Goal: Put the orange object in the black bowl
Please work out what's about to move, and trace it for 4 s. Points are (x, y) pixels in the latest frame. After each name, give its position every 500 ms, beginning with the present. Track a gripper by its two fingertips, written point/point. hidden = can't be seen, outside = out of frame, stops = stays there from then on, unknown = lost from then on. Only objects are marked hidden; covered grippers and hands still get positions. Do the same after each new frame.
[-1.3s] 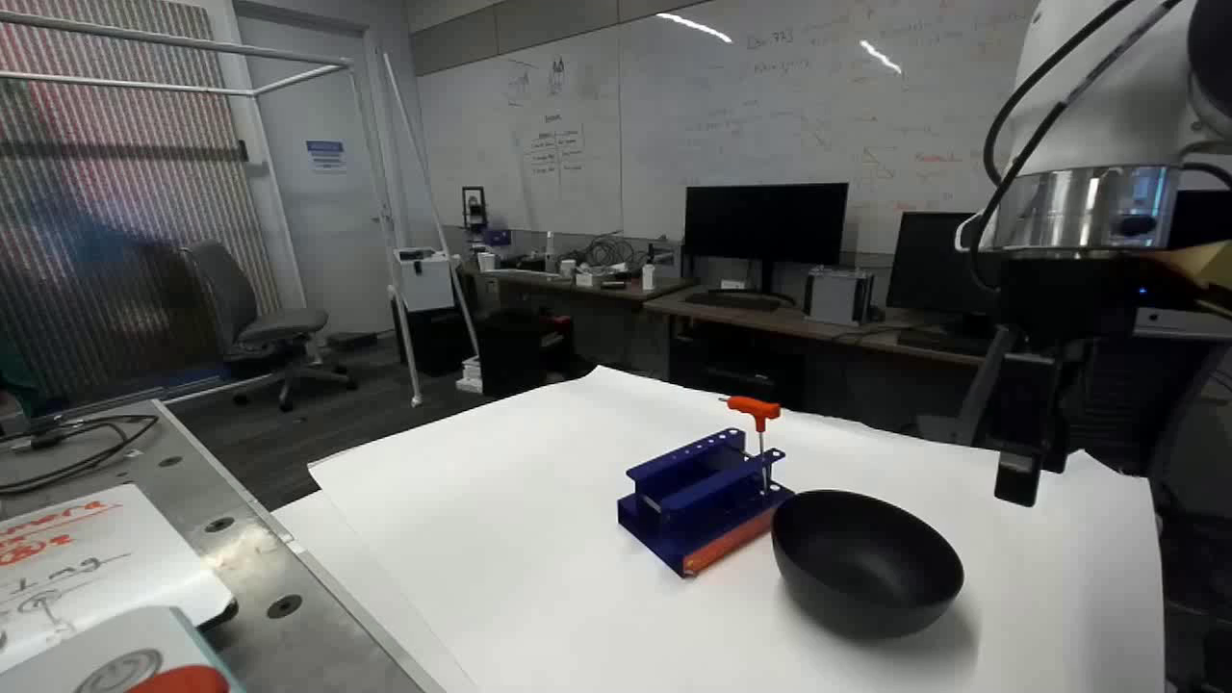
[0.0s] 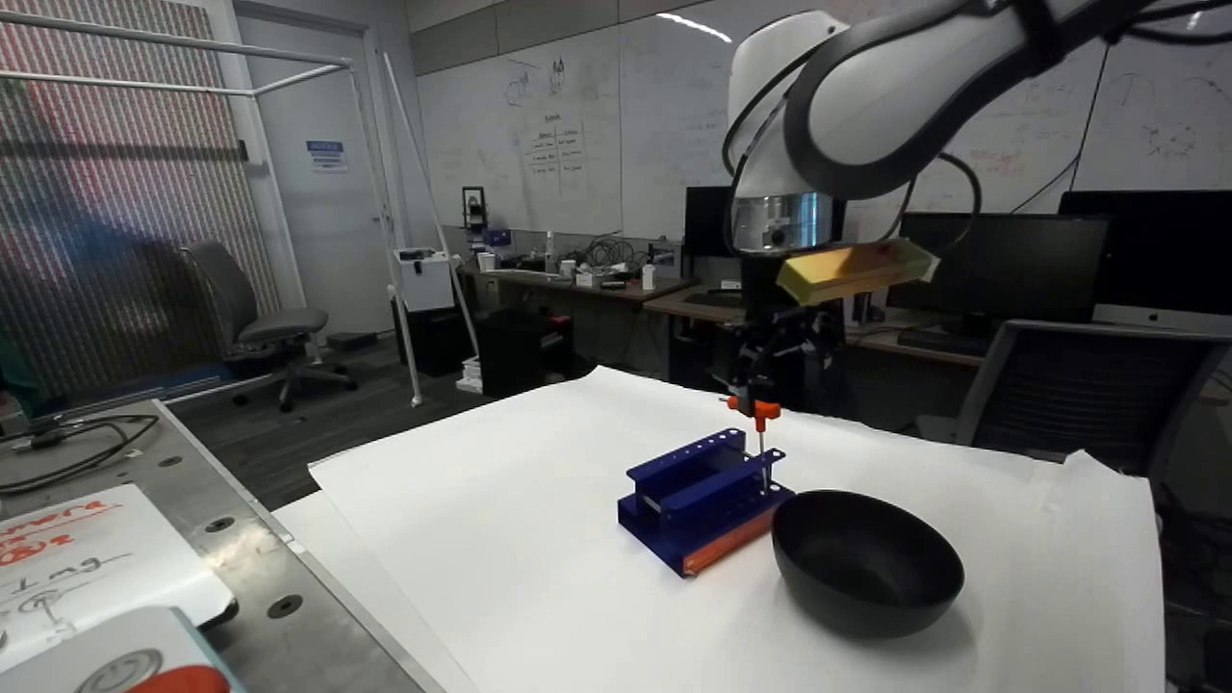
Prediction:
orange T-handle hex key: (757, 431) (757, 431) (757, 431) (758, 416) (790, 373) (837, 378) (831, 473) (824, 514) (825, 522)
gripper: (811, 391)/(749, 415) (786, 383)/(728, 406) (774, 414)/(748, 426) (772, 418)/(760, 423) (794, 339)/(778, 342) (853, 349)/(834, 354) (835, 461)/(816, 466) (850, 501)/(817, 510) (855, 489)/(780, 507)

